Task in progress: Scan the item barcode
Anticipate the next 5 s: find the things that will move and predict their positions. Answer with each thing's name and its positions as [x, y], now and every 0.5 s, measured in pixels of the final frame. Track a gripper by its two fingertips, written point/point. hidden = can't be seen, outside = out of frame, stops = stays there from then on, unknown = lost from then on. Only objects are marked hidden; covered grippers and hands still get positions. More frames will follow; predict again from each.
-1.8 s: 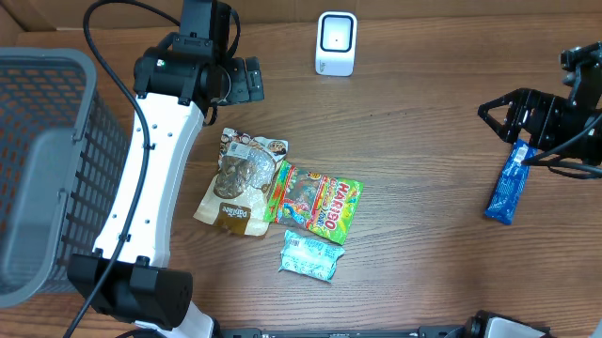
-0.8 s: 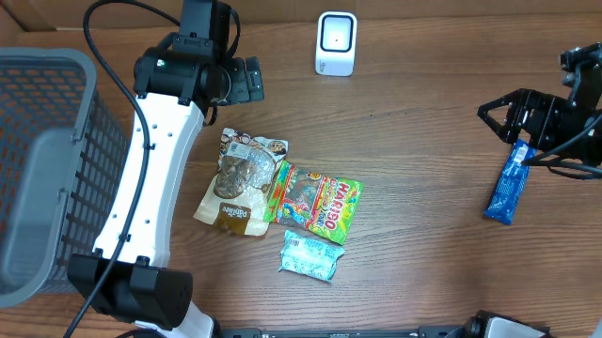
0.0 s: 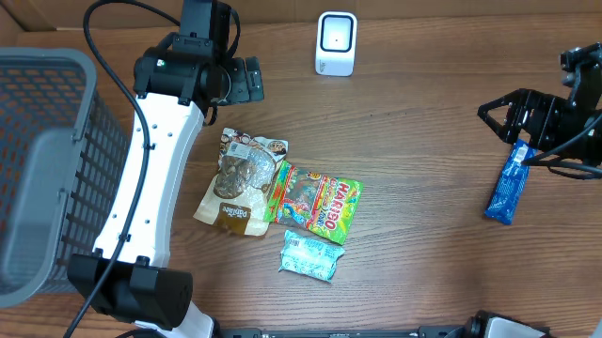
robot's right gripper: [479, 113]/[520, 122] [479, 113]/[520, 122] [479, 114]/[519, 122] [471, 115]/[509, 123] [469, 117]/[506, 126] [469, 117]/[506, 126] [469, 117]/[506, 126] [468, 115]/[506, 124] [451, 118]/[488, 124] stops

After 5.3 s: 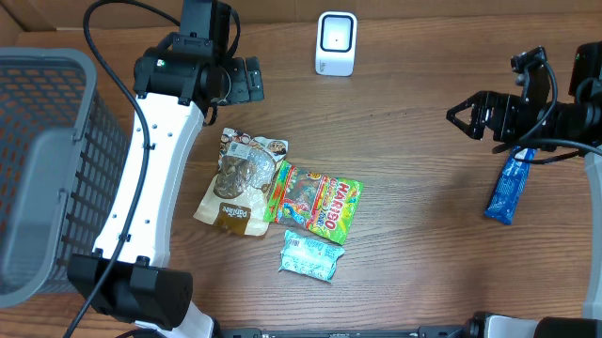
robot's right gripper: [447, 116]/[483, 121] [431, 90]/[469, 93] [360, 142]/[401, 142] [331, 166]/[368, 156] [325, 179]/[357, 160] [332, 196]/[359, 178] [352, 199]/[352, 199] [361, 154]/[361, 154] [324, 152]/[363, 147] [308, 180]/[349, 191] [308, 185]/[337, 198]

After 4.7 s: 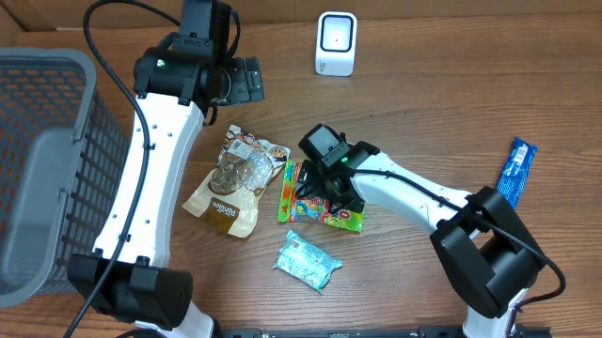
green Haribo candy bag: [324, 196] [317, 190] [330, 194] [357, 161] [341, 139] [336, 125] [346, 152] [358, 187] [359, 192] [357, 185] [356, 177]
robot's right gripper: [305, 187]/[345, 200] [311, 188]/[328, 196] [328, 198]/[329, 198] [356, 158]/[356, 158] [342, 137]/[342, 137] [339, 124]/[339, 124] [352, 137]/[352, 137] [352, 162]/[374, 165] [337, 221]/[359, 205] [336, 214]/[353, 194] [341, 198]/[358, 176]

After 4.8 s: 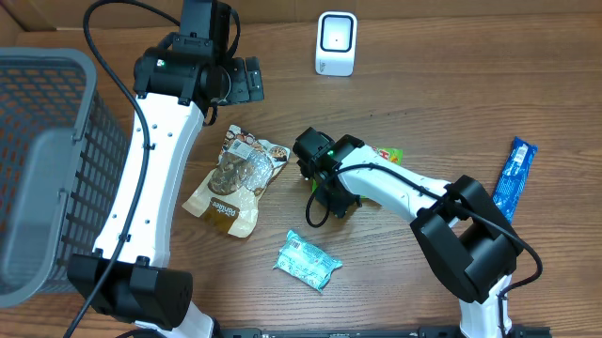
green Haribo candy bag: [357, 176] [355, 179] [354, 182] [353, 183] [351, 183] [350, 183] [351, 185] [344, 188] [338, 190] [341, 185] [352, 175]
robot's right gripper: [339, 206]/[354, 188] [330, 189]/[347, 162] [336, 187]/[341, 180] [322, 190]/[322, 190] [317, 152]/[317, 152] [365, 161]/[372, 165] [384, 146]/[411, 153] [356, 156]/[382, 162] [336, 172]/[349, 176] [334, 172]/[334, 172] [352, 165]/[352, 165]

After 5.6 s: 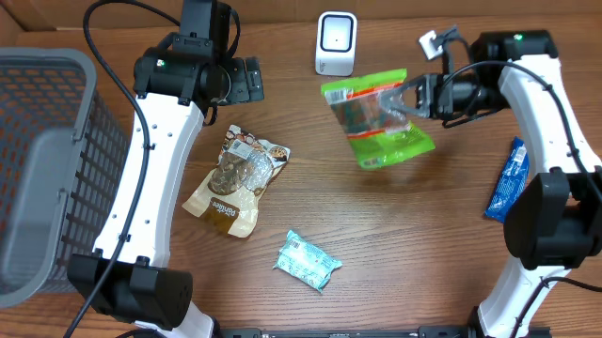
green Haribo candy bag: [376, 118] [386, 91] [386, 106] [387, 122] [404, 140] [382, 157] [375, 161] [376, 159] [376, 157] [370, 138] [345, 69]
robot's right gripper: [382, 100]/[382, 100] [395, 71]/[395, 71] [395, 75]/[395, 75] [366, 99]/[366, 99] [404, 118]/[404, 118] [341, 137]/[360, 137] [351, 136]/[395, 129] [356, 155]/[392, 145] [374, 149]/[380, 147] [368, 121]/[369, 120] [350, 55]/[350, 55]

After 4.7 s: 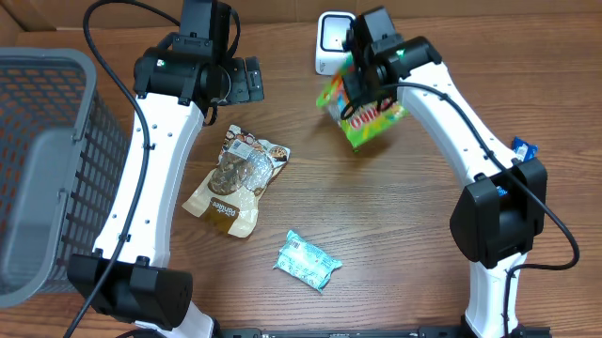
green Haribo candy bag: [362, 101] [334, 47] [329, 64] [327, 61] [325, 58] [322, 56] [329, 69] [385, 103] [471, 146] [530, 177] [534, 170]
robot's right gripper: [360, 86]/[360, 86] [343, 32]/[343, 32] [334, 53]/[334, 53] [333, 54]/[333, 54] [335, 48]/[335, 48] [332, 49]/[332, 49] [333, 61]/[333, 61] [404, 96]/[405, 96] [515, 145]/[516, 145] [503, 126]/[535, 150] [377, 147]/[410, 155]

